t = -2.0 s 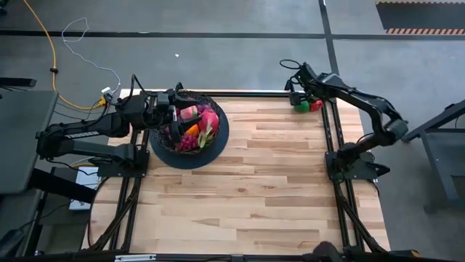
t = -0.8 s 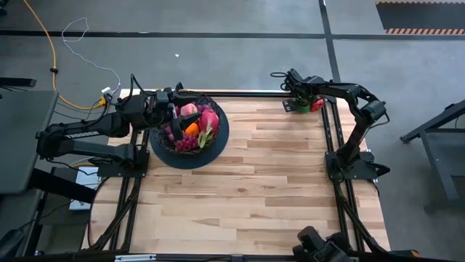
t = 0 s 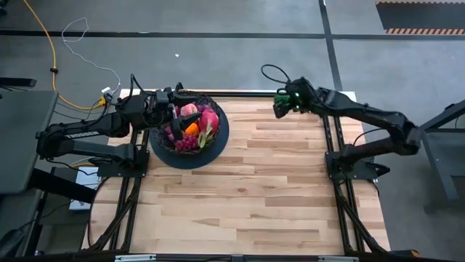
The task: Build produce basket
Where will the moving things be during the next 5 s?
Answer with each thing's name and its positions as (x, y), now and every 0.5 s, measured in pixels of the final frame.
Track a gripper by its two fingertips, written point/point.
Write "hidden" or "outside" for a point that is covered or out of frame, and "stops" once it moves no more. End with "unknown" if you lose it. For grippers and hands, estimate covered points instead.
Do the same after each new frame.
green bell pepper: (283, 99) (263, 100) (258, 100) (250, 102) (236, 108) (225, 114) (220, 117) (219, 117) (219, 116) (215, 116) (182, 105)
robot's left gripper: (198, 99)/(202, 114) (198, 100)/(202, 115) (198, 101)/(202, 116) (204, 103)/(207, 117) (217, 111)/(219, 126) (222, 112)/(223, 129) (223, 113)/(224, 131) (223, 115)/(224, 128) (223, 117)/(224, 128) (220, 115)/(221, 126) (183, 103)/(188, 112)
robot's right gripper: (278, 103)/(288, 98) (257, 103)/(265, 96) (252, 105)/(258, 96) (250, 105)/(255, 96) (231, 118)/(232, 107) (222, 121)/(223, 110) (218, 124)/(218, 114) (218, 124)/(218, 114) (219, 126)/(219, 116) (233, 116)/(234, 102) (261, 104)/(264, 90)

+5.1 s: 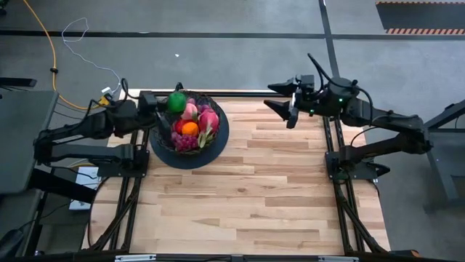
green bell pepper: (176, 103) (166, 120) (166, 134) stops
red bell pepper: hidden hidden hidden hidden hidden hidden hidden (314, 103) (314, 103) (311, 105) (299, 115)
robot's left gripper: (178, 103)/(184, 112) (160, 125)/(169, 130) (161, 130)/(171, 136) (161, 130)/(173, 138) (190, 95)/(194, 110) (194, 103)/(192, 117) (193, 103)/(191, 117) (192, 102)/(192, 116) (190, 96)/(191, 109) stops
robot's right gripper: (264, 102)/(267, 88) (261, 105)/(266, 92) (261, 102)/(267, 90) (261, 102)/(267, 90) (261, 102)/(267, 90) (261, 102)/(267, 91) (269, 90)/(280, 86) (311, 100)/(325, 98) (306, 97)/(319, 96) (307, 104)/(319, 101) (299, 115)/(310, 109)

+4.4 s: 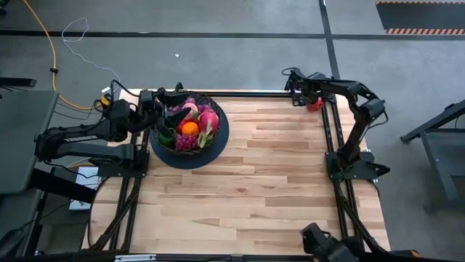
red bell pepper: (314, 103) (301, 113) (289, 123) (284, 127) stops
robot's right gripper: (307, 103)/(320, 100) (300, 112)/(312, 107) (284, 125)/(295, 118) (276, 133)/(288, 126) (279, 121)/(292, 118) (279, 118)/(293, 115) (279, 115)/(297, 114) (276, 117)/(293, 118) (275, 122)/(290, 123) (275, 127)/(291, 128) (273, 127)/(288, 128)

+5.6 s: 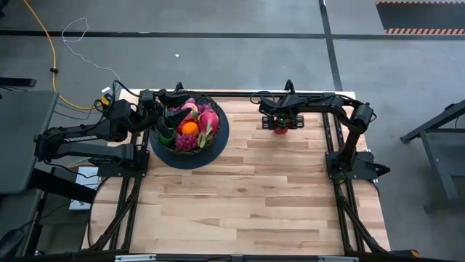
red bell pepper: (280, 126) (277, 119) (259, 114) (246, 124) (247, 143) (244, 154) (244, 156) (244, 156) (244, 158) (218, 135) (197, 121)
robot's left gripper: (190, 97)/(192, 109) (190, 96)/(191, 108) (194, 100)/(196, 112) (215, 110)/(219, 127) (241, 127)/(237, 149) (248, 145)/(241, 166) (248, 152)/(242, 168) (247, 153)/(242, 166) (247, 153)/(242, 166) (225, 132)/(223, 147) (197, 114)/(199, 127)
robot's right gripper: (275, 128)/(287, 128) (277, 124)/(287, 118) (251, 118)/(257, 110) (243, 131)/(244, 122) (247, 149)/(247, 141) (245, 162)/(244, 154) (245, 163)/(244, 154) (245, 162)/(244, 154) (249, 166)/(247, 156) (263, 152)/(261, 138) (264, 133)/(266, 119)

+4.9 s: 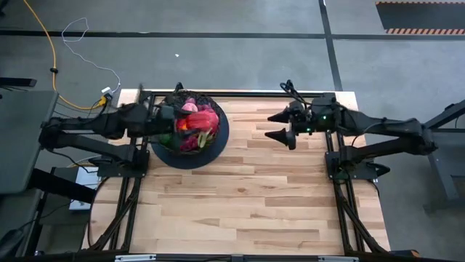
red bell pepper: (199, 122) (188, 118) (174, 105) (173, 111) (173, 117) stops
robot's left gripper: (201, 116)/(203, 130) (191, 113)/(193, 125) (174, 100)/(182, 108) (166, 112)/(174, 119) (168, 108)/(180, 117) (184, 88)/(189, 102) (183, 100)/(185, 118) (185, 105)/(185, 120) (186, 131)/(186, 132) (182, 145)/(182, 145) (181, 148)/(181, 148)
robot's right gripper: (266, 134)/(269, 120) (262, 130)/(264, 118) (262, 123)/(265, 111) (262, 122)/(266, 111) (262, 122)/(266, 111) (262, 123)/(265, 111) (262, 124)/(265, 110) (262, 124)/(265, 110) (262, 126)/(265, 112) (262, 126)/(265, 113) (269, 135)/(269, 133)

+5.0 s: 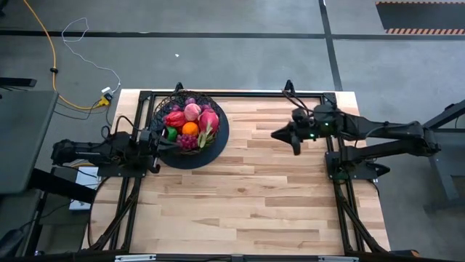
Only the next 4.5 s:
robot's right gripper: (269, 135)/(269, 133) (290, 145)/(290, 145) (298, 151)/(298, 151) (292, 147)/(292, 147) stops

